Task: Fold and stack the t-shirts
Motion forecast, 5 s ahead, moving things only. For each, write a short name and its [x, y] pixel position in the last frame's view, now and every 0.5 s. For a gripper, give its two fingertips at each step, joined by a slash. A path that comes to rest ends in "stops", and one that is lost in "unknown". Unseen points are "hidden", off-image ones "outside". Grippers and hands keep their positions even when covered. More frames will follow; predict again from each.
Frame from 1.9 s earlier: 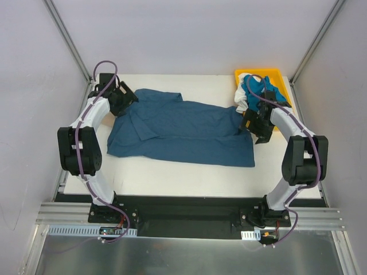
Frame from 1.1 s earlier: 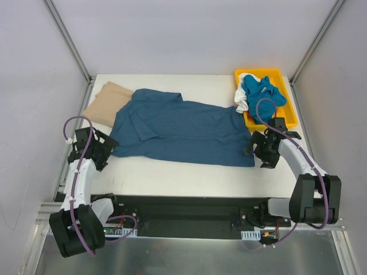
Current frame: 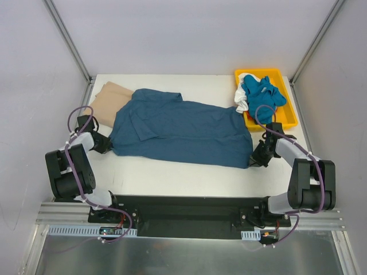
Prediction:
dark blue t-shirt: [178, 130] [175, 117] [178, 121] [179, 114] [181, 82] [181, 112] [180, 144] [178, 150] stops
robot's left gripper: [111, 147]/[112, 147] [92, 108]/[92, 107] [50, 74]/[50, 74] [67, 46]/[67, 46] [71, 19]/[72, 19] [109, 151]/[109, 150] [108, 172]/[108, 172] [102, 177]/[102, 174] [96, 178]/[100, 156] [120, 163]/[129, 146] [124, 159]/[135, 144]
robot's right gripper: [249, 164]/[249, 164] [265, 124]/[265, 124] [315, 112]/[315, 112] [295, 86]/[295, 86] [292, 49]/[292, 49] [261, 141]/[262, 142] [260, 171]/[261, 171] [261, 179]/[264, 181] [247, 168]/[264, 178] [241, 173]/[261, 179] [241, 167]/[257, 175]

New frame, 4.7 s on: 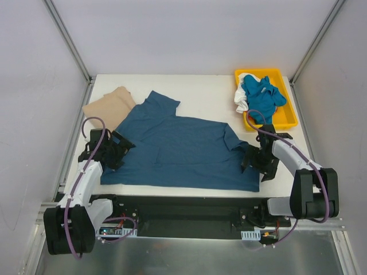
robot's right gripper: [243, 172]/[261, 180] [241, 160]/[254, 165] [243, 160]/[254, 163] [249, 162]/[250, 162] [252, 164]/[252, 164] [246, 165]/[251, 166] [251, 167]/[251, 167] [259, 170]/[259, 170] [263, 175]/[263, 175] [261, 171]/[266, 172] [253, 181]/[261, 184]

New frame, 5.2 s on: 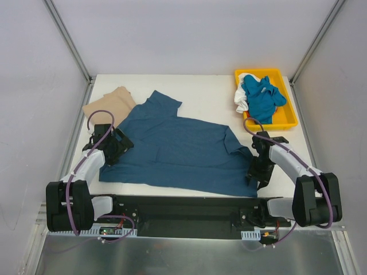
robot's left gripper: [118, 159]/[132, 145] [118, 158]/[132, 145] [118, 158]/[132, 145] [116, 159]/[130, 145] [116, 160]/[130, 146] [125, 154]/[139, 141] [129, 165]/[141, 152] [129, 177]/[140, 162] [117, 139]/[131, 125] [121, 106]/[138, 96] [142, 84]/[159, 81]
robot's right gripper: [249, 185]/[257, 188] [247, 189]/[252, 192] [247, 193]/[247, 193] [257, 190]/[258, 191] [244, 174]/[265, 182] [214, 168]/[233, 170] [213, 169]/[231, 170] [219, 167]/[237, 167] [227, 140]/[245, 141] [232, 135]/[250, 138] [232, 137]/[250, 139]

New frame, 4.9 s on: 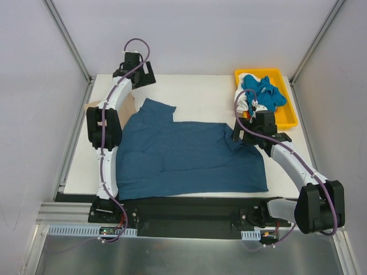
dark blue t-shirt: [183, 156] [183, 156] [183, 156] [183, 156] [183, 156] [183, 156] [183, 156] [183, 157] [184, 161] [185, 165] [185, 168]
robot's left gripper: [137, 86]/[154, 82] [143, 93]/[160, 90] [144, 98]/[154, 97] [149, 100]/[149, 100] [151, 95]/[151, 95] [152, 108]/[152, 108] [151, 107]/[151, 107] [149, 111]/[149, 111] [140, 126]/[140, 126] [131, 138]/[131, 138] [125, 155]/[125, 155]
robot's right gripper: [232, 136]/[250, 138] [232, 139]/[250, 141] [233, 140]/[251, 142] [232, 140]/[250, 142] [219, 147]/[237, 146] [221, 150]/[237, 152] [228, 143]/[232, 144] [237, 146]/[237, 146] [246, 157]/[246, 157] [254, 156]/[254, 156] [261, 156]/[261, 156]

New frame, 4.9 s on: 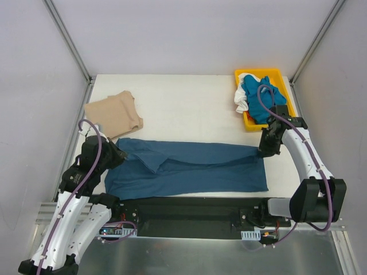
dark blue t-shirt: [185, 168] [186, 168] [186, 168] [187, 168] [193, 166] [205, 159] [221, 148] [204, 144] [198, 142] stops
robot's left gripper: [125, 153]/[126, 153] [127, 169]/[127, 169] [122, 184]/[138, 172] [134, 174]/[150, 163] [137, 171]/[152, 160] [153, 154]/[169, 146] [188, 117]/[203, 112] [184, 101]/[198, 95] [176, 96]/[189, 91] [179, 83]/[191, 78] [153, 111]/[169, 109]
robot's right gripper: [261, 156]/[261, 156] [264, 155]/[265, 155] [261, 155]/[281, 161] [225, 154]/[243, 155] [233, 150]/[250, 156] [236, 155]/[254, 160] [237, 161]/[255, 167] [203, 185]/[218, 184] [200, 189]/[212, 181] [201, 158]/[218, 152] [190, 117]/[205, 116]

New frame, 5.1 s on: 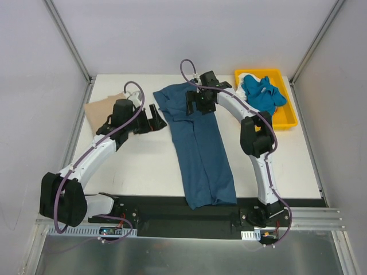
robot's left gripper: [150, 126]/[166, 123] [148, 137]/[164, 133] [150, 142]/[166, 137] [150, 153]/[165, 148] [157, 162]/[172, 158] [160, 167]/[175, 162] [167, 179]/[180, 176] [185, 198]/[194, 198] [192, 203]/[193, 203] [188, 198]/[189, 198] [183, 199]/[183, 199]
robot's right gripper: [188, 115]/[203, 113] [191, 110]/[206, 112] [203, 102]/[217, 110] [191, 109]/[205, 114] [215, 112]/[234, 114] [219, 130]/[238, 131] [217, 145]/[235, 146] [221, 156]/[238, 157] [225, 158]/[243, 157] [223, 167]/[240, 167] [217, 190]/[232, 190]

